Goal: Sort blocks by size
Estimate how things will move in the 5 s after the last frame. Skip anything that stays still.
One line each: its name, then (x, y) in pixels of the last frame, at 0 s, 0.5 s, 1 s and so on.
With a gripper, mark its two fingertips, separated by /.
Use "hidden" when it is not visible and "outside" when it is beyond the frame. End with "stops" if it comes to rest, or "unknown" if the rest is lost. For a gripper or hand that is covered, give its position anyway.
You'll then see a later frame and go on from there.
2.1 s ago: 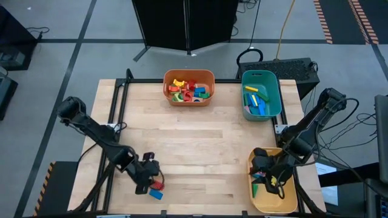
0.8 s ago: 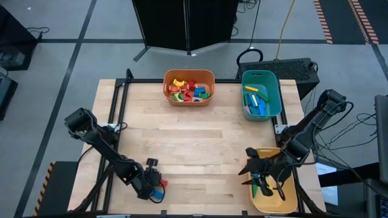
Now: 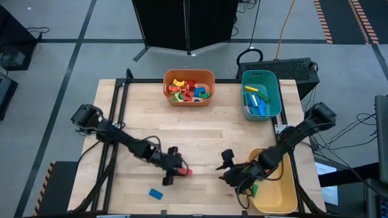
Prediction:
red wedge block: (186, 172) (196, 164) (198, 161) (199, 161) (200, 161) (202, 163) (216, 166) (236, 176) (253, 173) (263, 173) hidden
robot's left gripper: (182, 170)/(182, 174) (194, 164)/(193, 168) (196, 160)/(195, 165) (198, 160)/(197, 164) (198, 159)/(197, 164) (197, 160)/(194, 168) (188, 161)/(186, 170) (179, 174)/(176, 184) (171, 184)/(166, 195) (164, 191)/(160, 202) (157, 188)/(153, 199)
robot's right gripper: (219, 177)/(217, 170) (207, 169)/(205, 163) (201, 164)/(199, 158) (199, 161)/(198, 158) (199, 161)/(199, 159) (201, 163)/(201, 161) (215, 165)/(215, 163) (237, 176)/(237, 174) (255, 173)/(254, 171) (265, 178)/(265, 175) (267, 174)/(269, 168)

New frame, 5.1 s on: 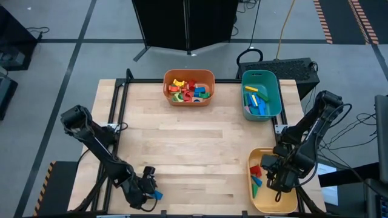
blue wedge block: (156, 194) (156, 194) (162, 187) (177, 183) (194, 179) (203, 173) (203, 173) (204, 173) (205, 173) (219, 171) (240, 167)
robot's left gripper: (157, 188)/(153, 198) (157, 187)/(154, 197) (161, 185)/(160, 190) (174, 178)/(174, 183) (195, 179)/(194, 184) (203, 172)/(202, 178) (203, 171)/(202, 177) (204, 171)/(202, 177) (204, 171)/(202, 177) (203, 165)/(202, 174) (189, 156)/(190, 166)
robot's right gripper: (267, 175)/(269, 168) (267, 176)/(268, 169) (266, 177)/(268, 170) (260, 185)/(260, 177) (243, 190)/(240, 181) (220, 181)/(218, 174) (209, 177)/(206, 170) (206, 176)/(204, 172) (205, 174)/(205, 174) (215, 172)/(215, 172) (244, 162)/(244, 162)

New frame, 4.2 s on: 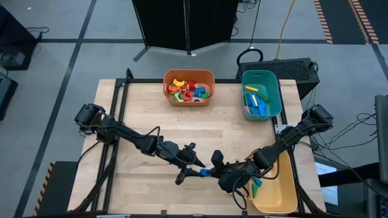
blue wedge block: (206, 173) (228, 169) (249, 166) hidden hidden hidden hidden (264, 166) stops
robot's left gripper: (205, 169)/(203, 177) (198, 159)/(198, 168) (183, 155)/(184, 165) (172, 152)/(174, 162) (171, 150)/(174, 160) (173, 145)/(175, 154) (169, 135)/(172, 145) (164, 123)/(167, 133) (167, 118)/(169, 127) (168, 115)/(170, 124) (169, 113)/(170, 121)
robot's right gripper: (208, 174)/(207, 174) (224, 169)/(224, 169) (254, 162)/(253, 162) (265, 167)/(265, 167) (264, 169)/(265, 165) (256, 164)/(256, 158) (254, 139)/(255, 134) (255, 132)/(256, 127) (253, 129)/(254, 125) (243, 134)/(244, 130) (237, 125)/(238, 121)

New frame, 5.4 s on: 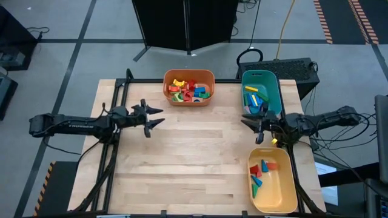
robot's left gripper: (164, 111)/(165, 119) (162, 114)/(162, 119) (161, 115)/(161, 116) (159, 115)/(159, 115) (157, 114)/(157, 114) (155, 116)/(155, 116) (152, 112)/(152, 112) (151, 114)/(151, 114) (152, 120)/(152, 120) stops

